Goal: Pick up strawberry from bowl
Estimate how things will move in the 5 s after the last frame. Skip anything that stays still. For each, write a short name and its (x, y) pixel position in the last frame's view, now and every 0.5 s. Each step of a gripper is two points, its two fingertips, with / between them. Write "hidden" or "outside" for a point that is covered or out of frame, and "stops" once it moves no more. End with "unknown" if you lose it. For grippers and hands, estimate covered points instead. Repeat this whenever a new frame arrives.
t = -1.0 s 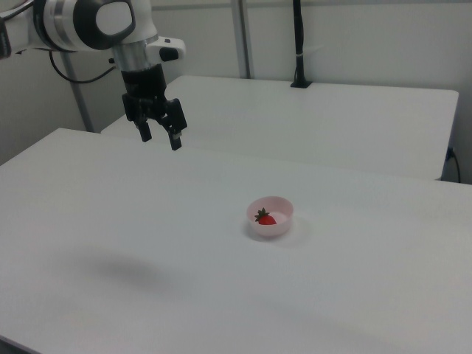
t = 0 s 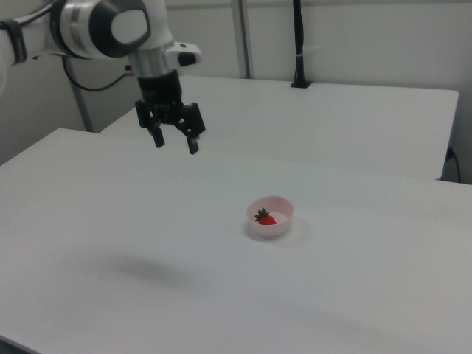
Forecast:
red strawberry: (266, 220) (266, 220) (266, 220) (266, 220) (266, 220) (267, 218) (269, 216) (263, 213) (259, 211) stops
pink bowl: (270, 216) (270, 216) (270, 216) (270, 216) (270, 216) (269, 213) (268, 210) (262, 210) (258, 211) stops
gripper: (195, 152)/(164, 147) (244, 174)/(213, 167) (281, 197)/(251, 190) (288, 213)/(256, 214) (291, 216)/(262, 217) (290, 217)/(261, 219) (287, 223)/(261, 225) (287, 214)/(263, 216) (280, 209)/(257, 211) (275, 206)/(252, 207) (272, 206)/(251, 203)

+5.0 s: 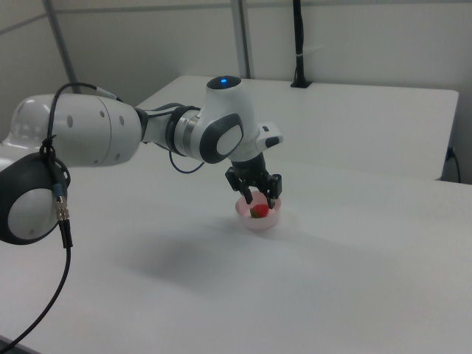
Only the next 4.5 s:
red strawberry: (260, 211) (259, 211) (259, 210) (258, 209) (253, 203) (263, 203) (296, 223) (313, 237) (324, 249) (331, 257)
gripper: (272, 206)/(252, 202) (272, 210)/(253, 205) (272, 214)/(253, 208) (267, 215)/(253, 210) (263, 205)/(251, 201) (258, 192)/(243, 189) (303, 219)/(286, 218) (333, 254)/(317, 252) (347, 254)/(317, 248) (291, 198)/(259, 191)

